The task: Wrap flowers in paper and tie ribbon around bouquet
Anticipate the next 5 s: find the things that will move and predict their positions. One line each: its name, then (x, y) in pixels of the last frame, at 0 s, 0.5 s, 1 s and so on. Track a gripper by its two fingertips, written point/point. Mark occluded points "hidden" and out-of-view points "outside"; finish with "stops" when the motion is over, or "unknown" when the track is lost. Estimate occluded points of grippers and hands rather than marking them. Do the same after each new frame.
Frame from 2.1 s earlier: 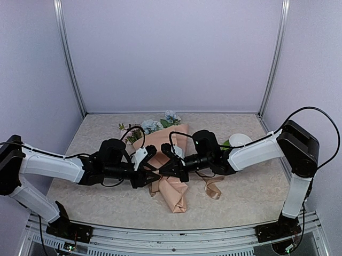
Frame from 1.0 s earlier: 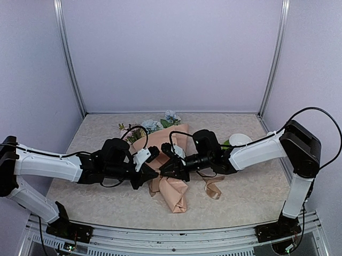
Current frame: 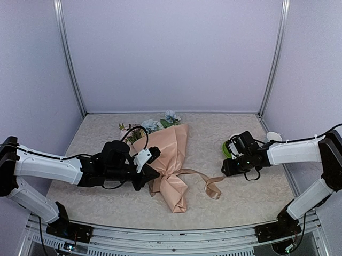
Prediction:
tan satin ribbon: (191, 181) (191, 180) (190, 180) (181, 177) (171, 175) (162, 173) (161, 176) (159, 177) (157, 179) (153, 180) (150, 181)
robot's left gripper: (159, 175)/(159, 175) (159, 175)/(159, 175) (159, 176)/(159, 176) (158, 184)/(158, 184) (157, 185)/(157, 185) (156, 184)/(156, 184) (155, 181)/(155, 181) (155, 180)/(155, 180) (151, 177)/(156, 184) (124, 166)/(136, 167) (121, 174)/(125, 173)
robot's right gripper: (222, 170)/(231, 169) (217, 176)/(224, 176) (215, 170)/(215, 170) (128, 120)/(128, 120) (112, 136)/(112, 136) (127, 146)/(139, 138) (166, 170)/(165, 158) (154, 179)/(153, 172) (155, 178)/(155, 178) stops

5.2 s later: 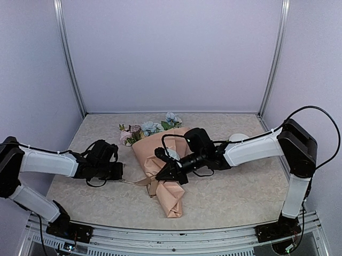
tan satin ribbon: (149, 181) (160, 180) (179, 180) (183, 189) (177, 197) stops
robot's left gripper: (122, 173)/(122, 173) (156, 178)/(156, 178) (220, 184)/(220, 184) (229, 195)/(229, 204) (203, 184)/(206, 211) (152, 158)/(157, 164) (144, 156)/(154, 168) (146, 160)/(152, 168) (152, 163)/(157, 171) (159, 169)/(159, 169) (153, 170)/(153, 170)
robot's right gripper: (156, 179)/(156, 179) (158, 167)/(158, 167) (158, 166)/(158, 166) (159, 167)/(159, 167) (160, 168)/(161, 168) (160, 167)/(160, 167) (159, 167)/(159, 167) (159, 167)/(159, 167) (159, 168)/(159, 168) (159, 168)/(159, 168) (161, 171)/(162, 164)

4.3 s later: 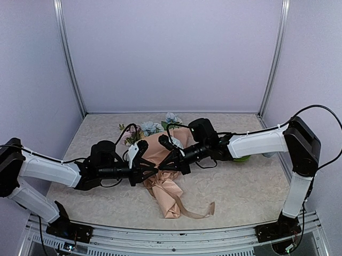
robot's left gripper: (155, 166)/(158, 170) (158, 170)/(158, 170) (152, 170)/(152, 170) (151, 170)/(151, 170) (148, 174)/(148, 174) (149, 175)/(149, 175) (150, 175)/(150, 175) (150, 175)/(150, 175) (148, 174)/(148, 174) (147, 177)/(148, 178) (132, 160)/(146, 170)
robot's right gripper: (159, 168)/(159, 168) (160, 169)/(160, 166) (158, 187)/(159, 179) (157, 188)/(158, 186) (168, 180)/(168, 180) (164, 181)/(167, 176) (160, 166)/(162, 160) (160, 178)/(161, 174) (163, 177)/(163, 177) stops

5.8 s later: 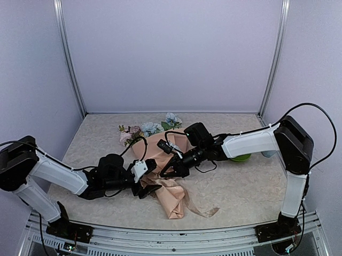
robot's left gripper: (153, 168)/(161, 186) (159, 172)/(162, 178) (161, 172)/(161, 172) (161, 173)/(162, 173) (161, 173)/(161, 173) (161, 172)/(161, 173) (160, 172)/(161, 174) (147, 162)/(155, 174) (148, 171)/(155, 184) (153, 168)/(159, 182) (153, 161)/(160, 173)
robot's right gripper: (161, 175)/(161, 174) (161, 175)/(161, 174) (164, 177)/(165, 174) (166, 160)/(167, 158) (164, 174)/(164, 173) (163, 175)/(163, 173) (163, 175)/(163, 174) (165, 173)/(165, 173) (164, 173)/(164, 173) (163, 175)/(163, 174) (164, 178)/(164, 177)

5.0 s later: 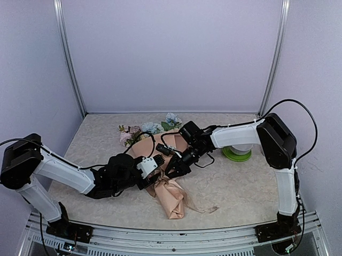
robot's left gripper: (153, 161)/(160, 173) (153, 164)/(161, 176) (153, 165)/(161, 176) (151, 166)/(158, 178) (151, 172)/(153, 175) (156, 187)/(157, 189) (159, 178)/(161, 180) (159, 176)/(160, 179) (157, 174)/(158, 177) (152, 168)/(157, 176) (161, 169)/(164, 177)

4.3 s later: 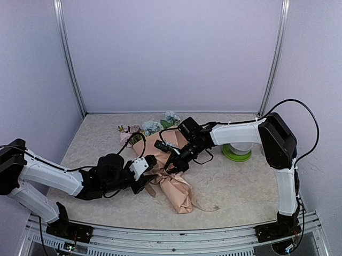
robot's left gripper: (153, 168)/(157, 175) (157, 169)/(161, 177) (165, 171)/(166, 174) (164, 171)/(164, 171) (160, 173)/(160, 173) (161, 173)/(161, 173) (159, 179)/(159, 179) (159, 177)/(159, 177) (159, 176)/(159, 176) (159, 176)/(159, 176) (159, 179)/(159, 179)
robot's right gripper: (163, 174)/(163, 174) (163, 174)/(163, 173) (164, 173)/(164, 173) (164, 172)/(164, 172) (163, 170)/(163, 170) (163, 168)/(163, 168) (166, 166)/(166, 166) (162, 170)/(164, 168) (160, 172)/(161, 169) (161, 173)/(162, 172) (162, 173)/(162, 173)

